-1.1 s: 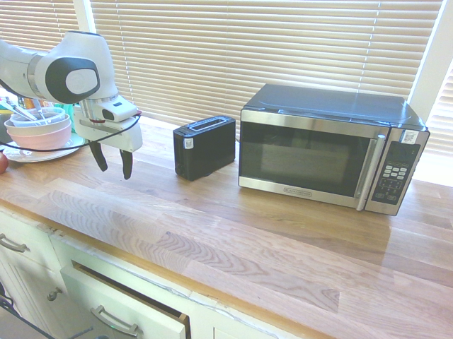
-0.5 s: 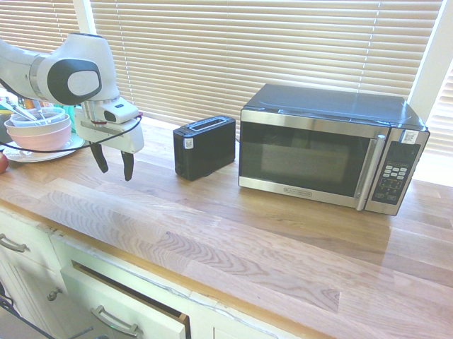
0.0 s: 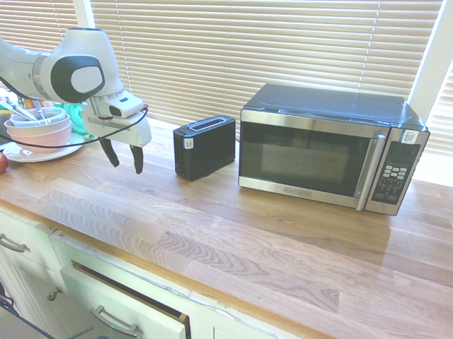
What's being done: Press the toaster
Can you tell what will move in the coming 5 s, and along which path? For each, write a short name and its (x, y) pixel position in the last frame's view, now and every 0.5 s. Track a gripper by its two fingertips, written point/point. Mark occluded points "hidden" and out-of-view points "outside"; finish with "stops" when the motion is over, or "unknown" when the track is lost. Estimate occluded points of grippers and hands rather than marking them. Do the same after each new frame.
gripper: (135, 171)/(114, 165) (170, 141)/(147, 139) (182, 127)/(161, 129) (182, 127)/(161, 128) (181, 129)/(165, 128) (177, 128)/(171, 128) (175, 129)/(175, 129) (176, 132)/(176, 132) (180, 131)/(180, 131) (181, 130)/(181, 130) (179, 143)/(179, 143)

